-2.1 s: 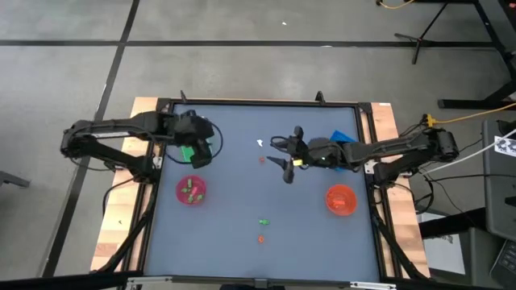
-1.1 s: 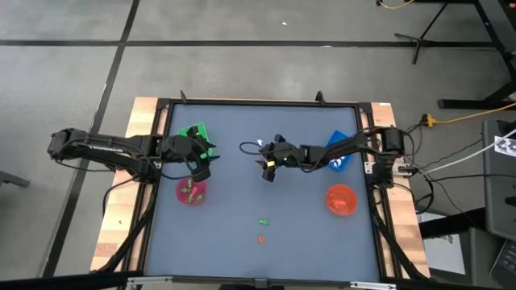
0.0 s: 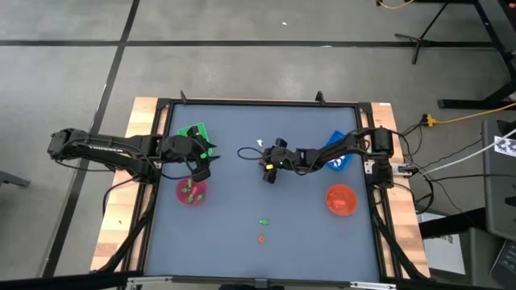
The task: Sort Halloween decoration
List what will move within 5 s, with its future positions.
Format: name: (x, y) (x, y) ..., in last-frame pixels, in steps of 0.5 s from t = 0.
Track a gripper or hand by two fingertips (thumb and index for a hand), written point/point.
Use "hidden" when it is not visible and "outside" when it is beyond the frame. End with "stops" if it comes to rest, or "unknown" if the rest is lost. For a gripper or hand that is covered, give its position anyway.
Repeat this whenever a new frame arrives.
robot's right gripper: (260, 163)/(263, 154) (260, 164)/(263, 156) (261, 162)/(262, 159) (260, 163)/(262, 159) (264, 159)/(265, 154) (278, 166)/(279, 162) (303, 190)/(303, 186) (329, 207)/(330, 202) (337, 206)/(338, 202) (337, 208)/(338, 200) (336, 210)/(338, 197)

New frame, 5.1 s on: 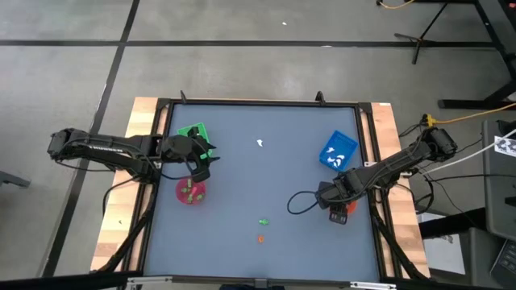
robot's left gripper: (218, 149)/(220, 158) (231, 160)/(230, 170) (252, 186)/(250, 196) (250, 212)/(247, 222) (256, 217)/(253, 227) (274, 219)/(272, 230) (268, 215)/(267, 225) (266, 216)/(265, 224) (265, 219)/(264, 222) (264, 219)/(264, 221) (255, 212)/(255, 214)

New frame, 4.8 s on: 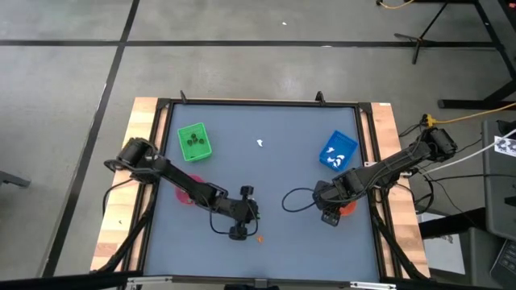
passerby's hand: outside outside outside outside outside outside outside outside outside (12, 187)/(12, 198) (6, 113)/(9, 120)
robot's left gripper: (260, 215)/(260, 217) (242, 203)/(242, 206) (208, 188)/(208, 190) (188, 184)/(189, 186) (188, 185)/(190, 189) (188, 183)/(191, 191) stops
robot's right gripper: (328, 214)/(333, 201) (328, 214)/(333, 202) (328, 214)/(333, 202) (328, 214)/(333, 202) (328, 214)/(333, 202) (328, 214)/(333, 202) (328, 214)/(333, 202) (324, 216)/(328, 204) (294, 215)/(297, 202) (268, 163)/(275, 152) (257, 138)/(266, 130)

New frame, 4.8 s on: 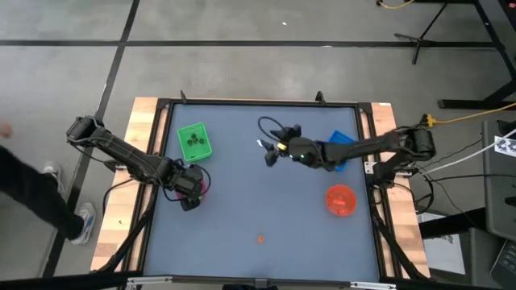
passerby's hand: (8, 126)/(10, 133) (3, 93)/(6, 100) (52, 72)/(53, 80) (104, 52)/(103, 61) (165, 33)/(163, 41) (226, 14)/(223, 21) (282, 15)/(278, 21) (329, 45)/(324, 51) (377, 74)/(371, 80) (482, 101)/(475, 106) outside
robot's right gripper: (261, 141)/(271, 133) (249, 136)/(259, 129) (251, 141)/(261, 134) (254, 144)/(264, 138) (255, 143)/(265, 138) (256, 143)/(264, 139) stops

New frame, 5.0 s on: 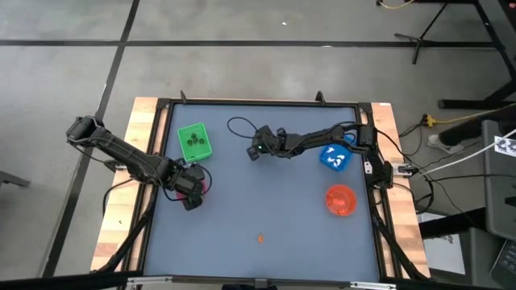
robot's right gripper: (259, 142)/(261, 140) (259, 142)/(262, 140) (260, 141)/(263, 139) (280, 139)/(283, 136) (320, 143)/(323, 140) (332, 156)/(335, 154) (336, 159)/(339, 157) (336, 159)/(339, 157) (333, 161)/(342, 154) (332, 170)/(343, 159) (332, 167)/(342, 155)

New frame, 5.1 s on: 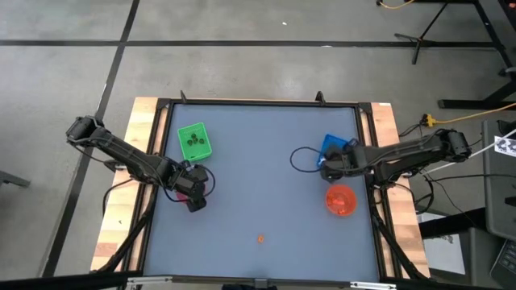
robot's right gripper: (330, 163)/(340, 152) (290, 182)/(294, 168) (271, 233)/(266, 214) (261, 248)/(256, 231) (260, 250)/(255, 233) (261, 246)/(258, 229) (260, 247)/(256, 230) (260, 247)/(256, 230) (258, 243)/(256, 234) stops

